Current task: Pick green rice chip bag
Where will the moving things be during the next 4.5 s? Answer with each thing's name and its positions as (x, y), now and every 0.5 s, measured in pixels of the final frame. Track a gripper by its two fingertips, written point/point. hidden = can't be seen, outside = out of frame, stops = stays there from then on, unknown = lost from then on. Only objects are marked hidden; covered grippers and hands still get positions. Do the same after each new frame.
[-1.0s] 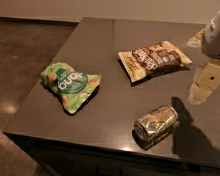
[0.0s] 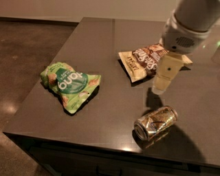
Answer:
green rice chip bag: (70, 85) (70, 85) (70, 85) (70, 85) (70, 85) (70, 85) (70, 85) (71, 83) (71, 78) (70, 74)
robot gripper: (157, 92)/(161, 42) (131, 89)/(142, 43) (109, 86)/(124, 45) (90, 89)/(109, 50) (75, 93)/(100, 55) (63, 95)/(92, 59) (57, 97)/(85, 61) (62, 93)/(79, 67) (67, 84)/(76, 70) (68, 78)/(76, 66)

